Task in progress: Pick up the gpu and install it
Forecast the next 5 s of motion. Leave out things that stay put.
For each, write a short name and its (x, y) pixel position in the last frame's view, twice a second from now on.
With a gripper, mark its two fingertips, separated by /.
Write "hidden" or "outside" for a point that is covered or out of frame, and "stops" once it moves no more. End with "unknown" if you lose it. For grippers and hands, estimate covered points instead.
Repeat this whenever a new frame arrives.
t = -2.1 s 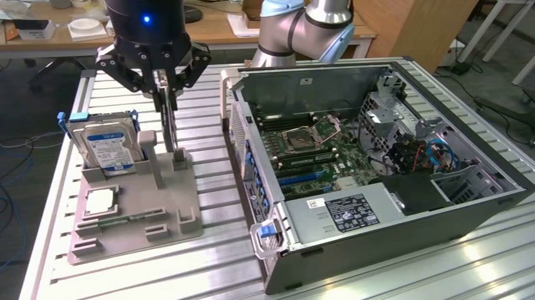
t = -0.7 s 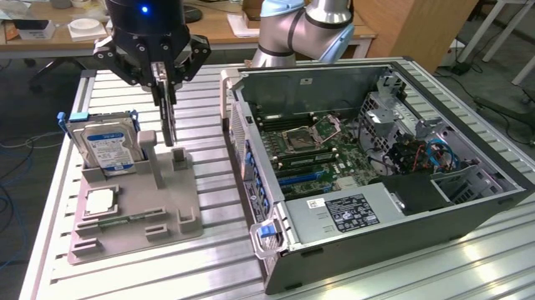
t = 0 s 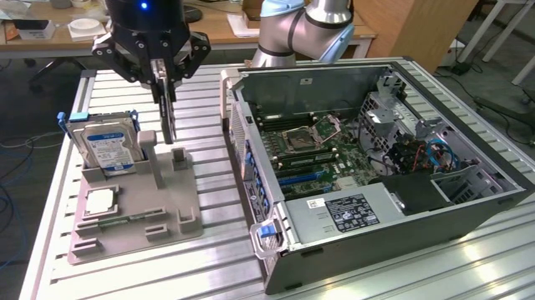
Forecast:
black graphics card: (166, 103) (165, 101) (165, 99) (165, 97) (164, 95) (164, 93) (164, 91) (163, 89) (162, 87) (162, 84) (161, 82)
gripper: (171, 102)/(160, 103) (171, 100)/(159, 101) (171, 98)/(159, 99) (170, 96)/(159, 97) (170, 94)/(158, 95) (169, 92)/(158, 93) (169, 90)/(157, 91) (169, 88)/(157, 89) (169, 86)/(157, 87) (168, 84)/(156, 85) (168, 82)/(156, 83)

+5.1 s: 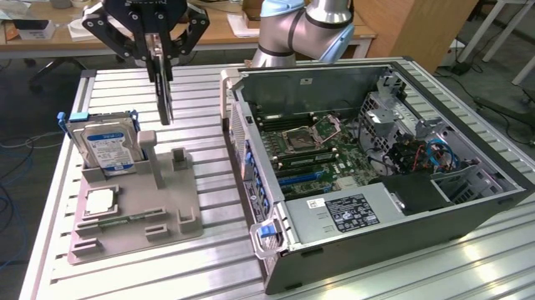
black graphics card: (161, 82) (161, 80) (161, 78) (160, 76) (160, 78) (160, 81) (163, 83) (168, 83) (174, 83) (179, 83) (185, 82)
gripper: (168, 82)/(156, 82) (167, 79)/(155, 80) (167, 77)/(155, 78) (167, 76)/(155, 77) (167, 81)/(155, 82) (168, 87)/(155, 88) (171, 88)/(158, 89) (177, 88)/(164, 89) (182, 87)/(169, 88) (185, 88)/(173, 88) (190, 87)/(177, 88)

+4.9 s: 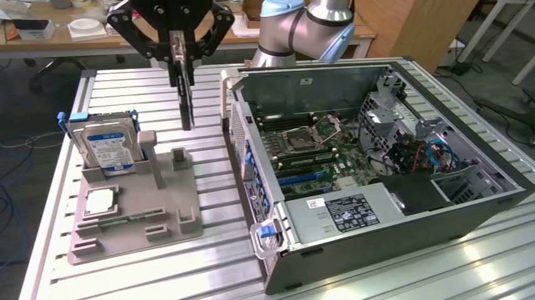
black graphics card: (184, 82) (189, 82) (194, 82) (201, 82) (209, 82) (218, 82) (228, 82) (237, 83) (245, 83) (252, 84) (258, 84)
gripper: (189, 87)/(176, 88) (194, 87)/(182, 88) (198, 87)/(186, 88) (205, 86)/(193, 87) (212, 86)/(200, 87) (221, 85)/(210, 86) (230, 85)/(218, 86) (239, 85)/(228, 85) (246, 84)/(235, 85) (252, 84)/(241, 85) (257, 84)/(246, 85)

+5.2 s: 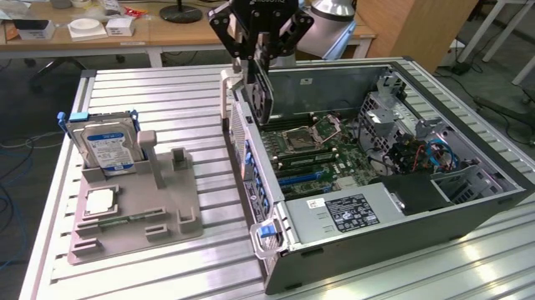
black graphics card: (260, 84) (266, 84) (271, 84) (276, 83) (281, 82) (286, 82) (291, 81) (295, 80) (300, 80) (305, 79) (309, 79)
gripper: (259, 83)/(249, 84) (265, 83)/(255, 84) (271, 83)/(260, 84) (276, 83)/(266, 83) (281, 82)/(271, 83) (286, 82)/(276, 83) (291, 81)/(281, 82) (295, 81)/(286, 82) (299, 81)/(290, 82) (303, 81)/(294, 82) (308, 80)/(298, 81)

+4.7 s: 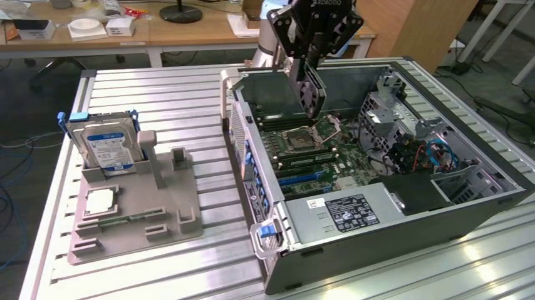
black graphics card: (307, 79) (311, 79) (315, 79) (319, 78) (324, 77) (329, 77) (333, 77) (337, 79) (339, 80) (342, 81) (345, 82)
gripper: (305, 81)/(296, 81) (309, 80)/(300, 81) (314, 80)/(305, 81) (318, 80)/(309, 81) (323, 80)/(314, 81) (327, 80)/(318, 81) (332, 80)/(323, 81) (336, 80)/(327, 81) (339, 80)/(330, 81) (342, 80)/(333, 81) (344, 81)/(335, 81)

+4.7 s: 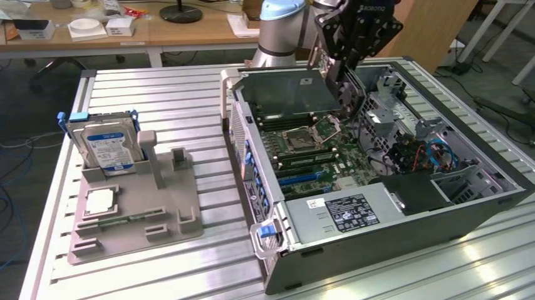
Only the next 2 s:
black graphics card: (343, 82) (346, 81) (350, 81) (353, 81) (355, 81)
gripper: (343, 81)/(334, 81) (345, 81)/(336, 82) (349, 81)/(340, 82) (354, 81)/(346, 81) (359, 80)/(351, 81)

